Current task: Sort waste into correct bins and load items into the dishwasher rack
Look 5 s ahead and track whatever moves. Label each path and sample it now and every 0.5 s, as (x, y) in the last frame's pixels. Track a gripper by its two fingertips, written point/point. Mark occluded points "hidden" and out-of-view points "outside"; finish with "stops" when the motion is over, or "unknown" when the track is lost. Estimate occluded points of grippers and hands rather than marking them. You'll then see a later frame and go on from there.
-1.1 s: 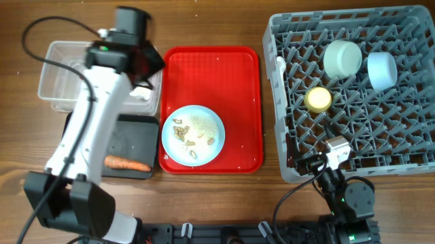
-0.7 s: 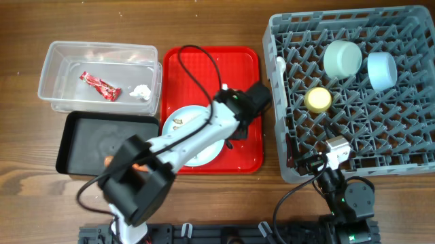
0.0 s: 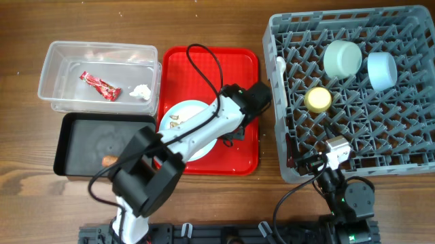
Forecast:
light blue plate: (188, 131) (175, 131) (156, 135) (144, 134) (129, 127) (171, 86) (254, 31) (297, 68) (300, 71) stops
rice and peanut scraps: (188, 129) (167, 129) (142, 138) (126, 141) stops
robot's left gripper: (218, 134)/(218, 134) (206, 133)/(206, 133) (175, 120)/(175, 120) (161, 110)/(161, 110) (139, 113)/(139, 113) (115, 112)/(115, 112) (264, 20)/(264, 20) (274, 63)/(288, 46) (176, 82)/(213, 87) (113, 112)/(155, 119) (135, 130)/(169, 139)

